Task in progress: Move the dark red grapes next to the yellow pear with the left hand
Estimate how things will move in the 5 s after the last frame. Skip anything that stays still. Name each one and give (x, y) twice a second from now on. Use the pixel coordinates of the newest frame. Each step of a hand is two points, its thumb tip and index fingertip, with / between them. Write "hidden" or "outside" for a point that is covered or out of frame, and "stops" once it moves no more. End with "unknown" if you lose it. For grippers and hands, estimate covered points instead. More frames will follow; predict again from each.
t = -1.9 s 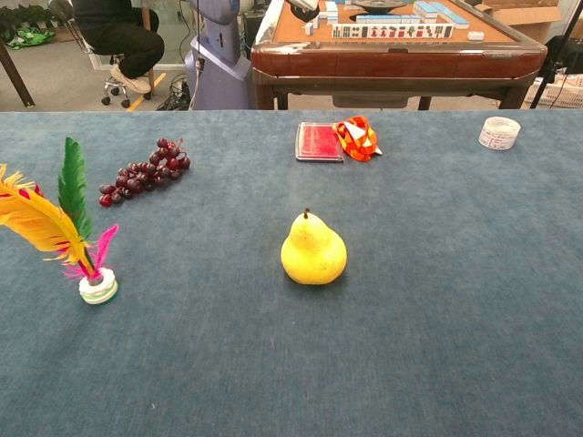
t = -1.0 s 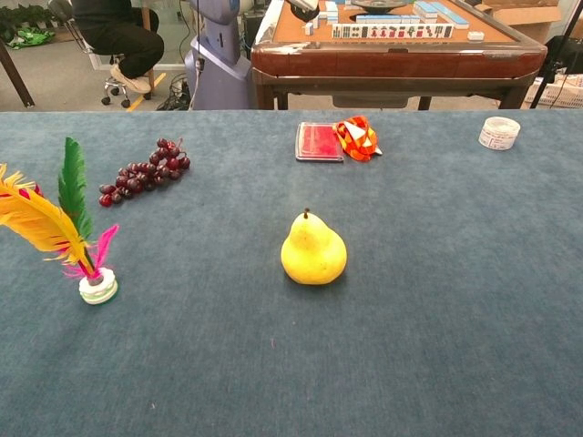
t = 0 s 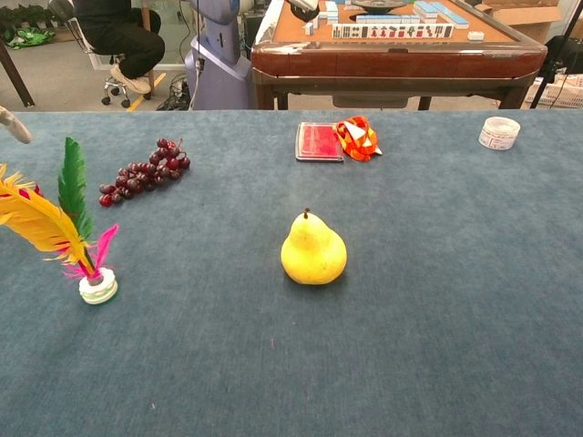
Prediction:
dark red grapes: (148, 173) (148, 173) (148, 173) (148, 173) (148, 173) (152, 176) (165, 180) (168, 183) (168, 183) (169, 184) (171, 186)
left robot hand: (0, 157)/(28, 140) (30, 154)/(56, 140) (63, 158)/(86, 148) (90, 171)/(111, 150) (107, 178)/(127, 154) (121, 184)/(141, 168) (125, 189)/(144, 179) (128, 185)/(131, 193) (122, 159)/(142, 150) (139, 164)/(158, 153) (147, 170)/(165, 159)

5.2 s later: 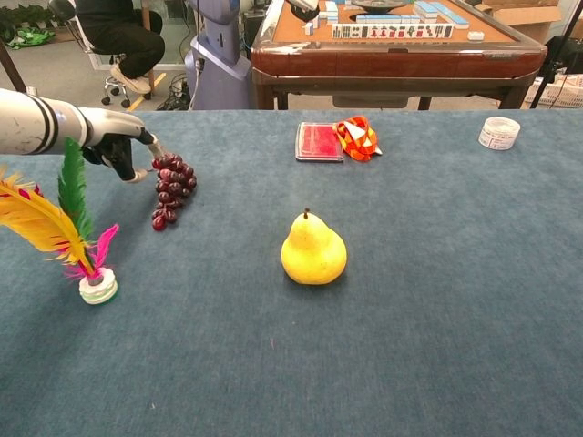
dark red grapes: (173, 188) (181, 189) (180, 190) (179, 190) (179, 190) (179, 191) (187, 192) (203, 193) (217, 196) (222, 200) (216, 202)
left robot hand: (146, 172)/(163, 163) (145, 179)/(164, 171) (137, 175)/(158, 168) (136, 156)/(156, 144) (149, 158)/(166, 144) (148, 174)/(164, 160) (148, 186)/(166, 169) (160, 190)/(179, 175) (173, 190)/(192, 180) (178, 176)/(198, 171) (175, 153)/(194, 147)

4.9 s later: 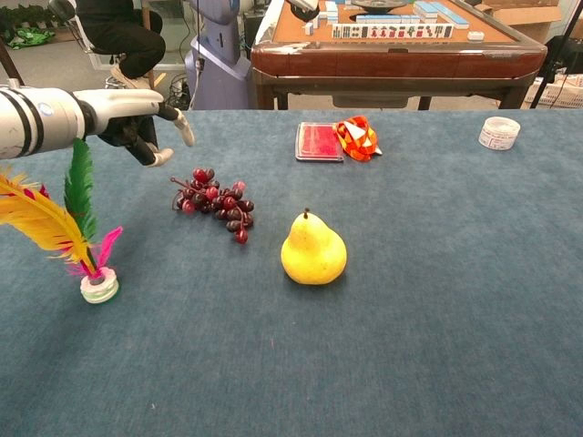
dark red grapes: (216, 202) (216, 202) (216, 202) (216, 202) (216, 202) (216, 202) (216, 202) (216, 204) (219, 213) (215, 219) (213, 220)
left robot hand: (172, 151)/(191, 144) (185, 155)/(204, 149) (194, 145)/(212, 140) (206, 139)/(222, 138) (209, 135)/(225, 135) (194, 152)/(214, 146) (184, 178)/(201, 167) (194, 190)/(213, 177) (202, 207)/(222, 197) (185, 211)/(205, 206) (181, 195)/(204, 191)

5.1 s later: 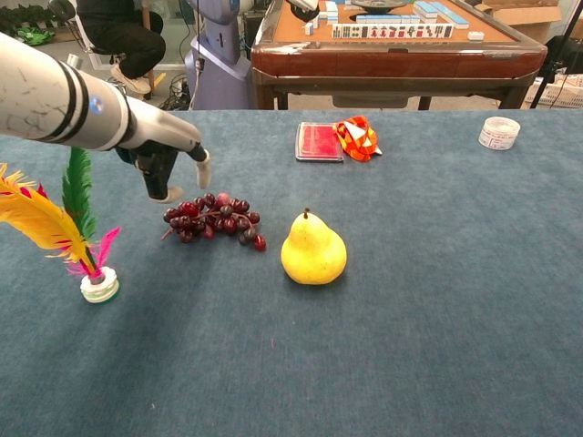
dark red grapes: (212, 219) (212, 219) (210, 222) (204, 227) (198, 228) (198, 227) (199, 227) (194, 230) (186, 243) (181, 260) (176, 271)
left robot hand: (181, 191)/(204, 187) (196, 197)/(221, 178) (181, 212)/(202, 198) (165, 216)/(183, 208) (149, 218)/(163, 218) (150, 213)/(160, 218) (187, 202)/(215, 186) (192, 223)/(217, 207) (168, 233)/(193, 223) (158, 246)/(181, 242) (162, 243)/(183, 245)

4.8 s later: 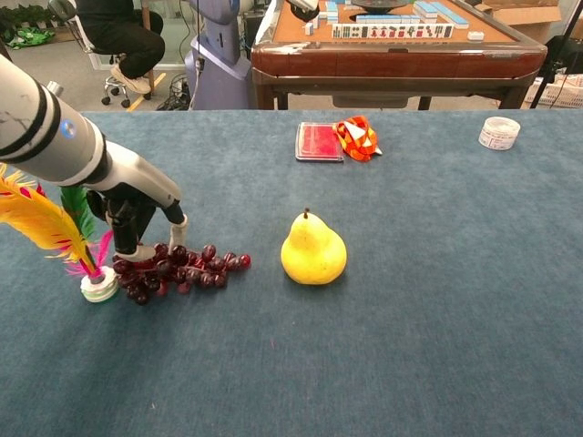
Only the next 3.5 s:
left robot hand: (154, 251)/(176, 250) (173, 229)/(194, 236) (171, 166)/(201, 166) (75, 95)/(122, 94) outside outside outside outside

